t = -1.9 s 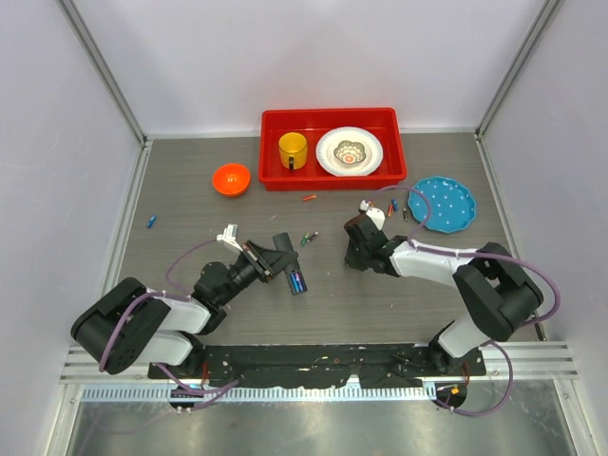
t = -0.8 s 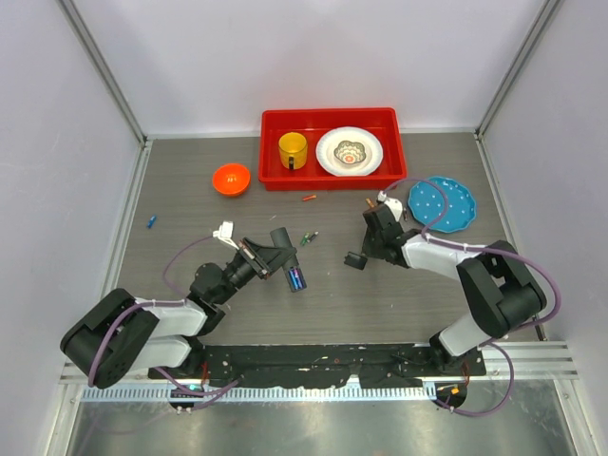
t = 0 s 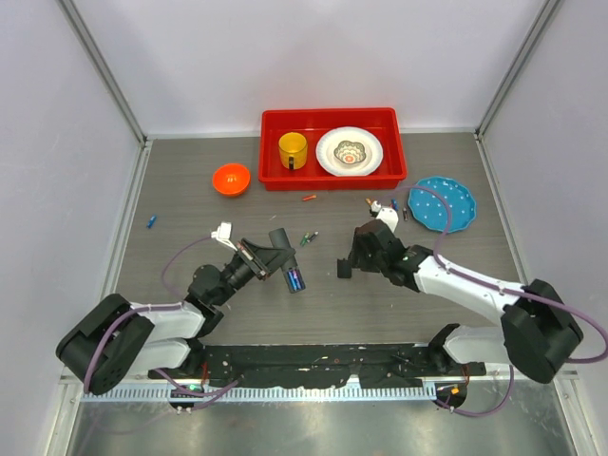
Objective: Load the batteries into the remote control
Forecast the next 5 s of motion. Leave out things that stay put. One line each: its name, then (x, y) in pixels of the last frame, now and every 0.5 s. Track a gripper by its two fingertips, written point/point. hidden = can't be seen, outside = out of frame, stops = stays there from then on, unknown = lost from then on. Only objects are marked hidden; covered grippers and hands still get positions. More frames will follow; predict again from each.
black battery cover: (344, 269) (344, 269) (348, 269) (349, 269) (350, 269) (354, 270) (355, 277) (345, 281) stops
robot's right gripper: (350, 258)/(367, 260) (331, 267)/(352, 266) (330, 269)/(351, 268) (329, 269)/(352, 267) (332, 266)/(355, 264) (336, 267)/(357, 266) (353, 271)/(355, 271) (338, 276)/(341, 277) (343, 269)/(355, 272) (351, 272)/(367, 275) (339, 285)/(364, 282)

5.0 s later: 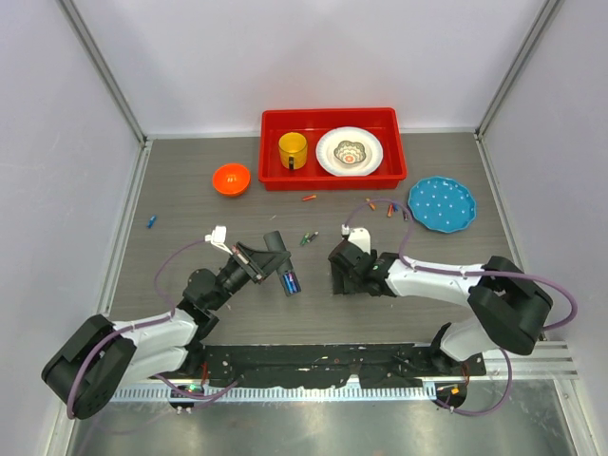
black remote control: (282, 263) (282, 264) (283, 264) (283, 265) (288, 255) (300, 253) (306, 251) stops
robot's left gripper: (288, 253)/(288, 252) (287, 254)/(288, 253) (287, 254)/(288, 253) (288, 255)/(288, 254) (292, 245)/(292, 244) (306, 246)/(307, 244) (312, 242)/(313, 241) stops
robot's right gripper: (339, 285)/(364, 282) (339, 286)/(361, 282) (339, 287)/(354, 283) (341, 287)/(355, 283) (342, 267)/(356, 264) (337, 262)/(351, 257) (322, 274)/(335, 269) (313, 271)/(327, 266) stops

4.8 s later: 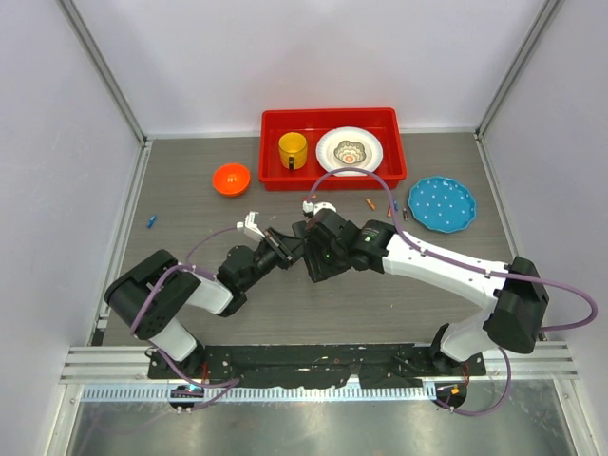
black remote control: (307, 251) (308, 253) (309, 254) (309, 255) (308, 256) (308, 256) (305, 252) (295, 238) (284, 224) (268, 222) (239, 244)
black battery cover: hidden hidden hidden hidden hidden hidden hidden hidden hidden (274, 241) (240, 260)
robot's left gripper: (314, 241)/(315, 240) (314, 243)/(315, 242) (315, 245)/(316, 243) (316, 246)/(317, 245) (316, 247)/(317, 246) (316, 247)/(317, 246) (316, 247)/(318, 246) (316, 246)/(318, 245) (307, 233)/(308, 232) (254, 215)/(258, 214) (227, 242)/(230, 243)
robot's right gripper: (312, 274)/(325, 269) (311, 275)/(325, 270) (312, 276)/(325, 271) (313, 277)/(326, 271) (313, 277)/(326, 271) (314, 277)/(327, 271) (314, 275)/(328, 270) (315, 275)/(328, 269) (323, 263)/(344, 254) (349, 268)/(370, 263) (345, 263)/(366, 257)

